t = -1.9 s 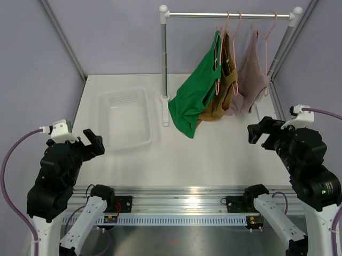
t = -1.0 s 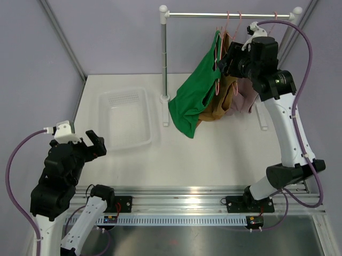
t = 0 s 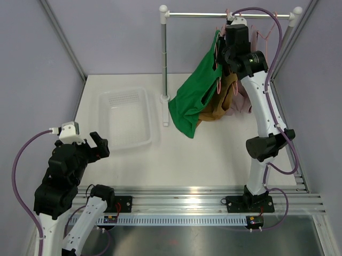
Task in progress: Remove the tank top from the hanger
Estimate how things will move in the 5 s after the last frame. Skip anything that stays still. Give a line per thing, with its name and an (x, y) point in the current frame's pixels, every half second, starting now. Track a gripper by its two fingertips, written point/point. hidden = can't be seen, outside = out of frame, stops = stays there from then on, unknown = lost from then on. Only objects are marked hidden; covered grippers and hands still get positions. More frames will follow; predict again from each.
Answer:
green tank top: (197, 91) (202, 94) (205, 111) (207, 139) (208, 145) (208, 149) (201, 150) (199, 159) (192, 163) stops
pink hanger: (221, 52) (224, 56) (221, 87) (220, 126) (223, 135) (223, 139) (213, 135) (203, 100) (221, 71) (222, 61) (213, 45)
robot's left gripper: (85, 145)/(106, 140) (88, 144)/(110, 139) (109, 127)/(127, 126) (160, 110)/(178, 118) (182, 111)/(196, 119) (185, 109)/(185, 109) (158, 103)/(158, 103) (170, 129)/(170, 129) (160, 142)/(168, 145) (131, 134)/(152, 140) (121, 136)/(142, 141)
robot's right gripper: (221, 56)/(221, 56) (225, 52)/(225, 52) (226, 86)/(226, 86) (228, 131)/(228, 131) (230, 144)/(230, 144) (230, 145)/(230, 145) (229, 153)/(229, 153) (215, 121)/(215, 121) (229, 77)/(229, 77) (223, 75)/(223, 75) (213, 50)/(213, 50)

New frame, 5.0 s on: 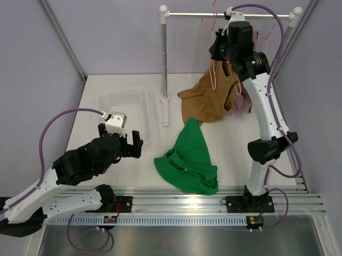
green tank top: (190, 163) (190, 163) (190, 163) (190, 163) (186, 147) (158, 111) (126, 107) (129, 123) stops
pink hanger: (212, 44) (211, 52) stops
robot's left gripper: (121, 136)/(142, 141) (126, 135)/(147, 141) (168, 141)/(186, 150) (180, 157)/(195, 167) (187, 158)/(187, 158) (154, 104)/(154, 104) (121, 97)/(121, 97) (110, 104)/(130, 101) (113, 133)/(133, 134) (119, 136)/(137, 138) (119, 136)/(138, 138)
robot's right gripper: (212, 50)/(212, 50) (206, 57)/(218, 57) (233, 79)/(255, 78) (226, 123)/(243, 117) (229, 128)/(246, 120) (229, 127)/(246, 119) (230, 115)/(249, 114) (229, 88)/(250, 90) (233, 68)/(250, 69) (232, 56)/(237, 56) (232, 60)/(233, 60)

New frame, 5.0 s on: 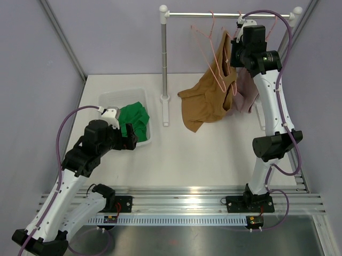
brown tank top: (211, 91) (212, 90) (221, 92) (225, 128) (220, 158) (218, 158) (215, 157) (194, 152) (197, 157) (199, 165) (196, 167)
pink hanger: (230, 52) (232, 50) (245, 54) (243, 101) (228, 143) (225, 143) (224, 143) (213, 141) (207, 115) (222, 82) (255, 76)
robot's left gripper: (119, 136)/(138, 138) (119, 136)/(138, 138) (116, 135)/(135, 136) (120, 120)/(139, 121) (165, 113)/(181, 124) (188, 119)/(198, 125) (185, 117)/(185, 117) (147, 107)/(147, 107) (165, 125)/(165, 125) (183, 152)/(183, 152) (173, 151)/(177, 153)
robot's right gripper: (232, 60)/(233, 60) (234, 57)/(234, 57) (246, 61)/(246, 61) (251, 118)/(252, 118) (234, 149)/(235, 149) (226, 148)/(227, 148) (226, 148)/(227, 148) (222, 150)/(223, 150) (216, 133)/(216, 132) (225, 100)/(225, 100) (261, 84)/(261, 84)

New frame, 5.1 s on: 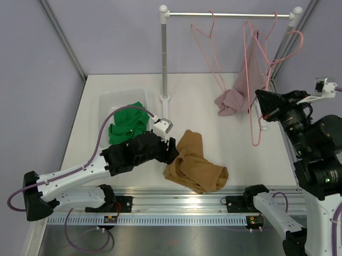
brown tank top: (194, 167) (193, 167) (193, 167) (193, 167) (193, 167) (193, 167) (202, 168) (179, 141) (146, 117) (124, 121) (123, 126)
pink hanger: (265, 76) (241, 76) (230, 46) (221, 52) (218, 50) (221, 52) (218, 48) (220, 49) stops
robot's left gripper: (168, 147)/(179, 153) (138, 135)/(157, 143) (130, 142)/(149, 152) (129, 142)/(149, 152) (152, 141)/(171, 151) (180, 159)/(195, 171) (195, 171)/(195, 171) (179, 132)/(180, 132) (123, 105)/(123, 105) (110, 109)/(129, 106) (72, 124)/(96, 118)
robot's right gripper: (258, 89)/(258, 90) (240, 81)/(240, 81) (230, 53)/(231, 53) (221, 60)/(226, 60) (226, 63)/(248, 64) (221, 122)/(235, 115) (226, 138)/(240, 128) (227, 138)/(241, 128) (229, 138)/(243, 127) (228, 129)/(244, 122) (239, 127)/(260, 128)

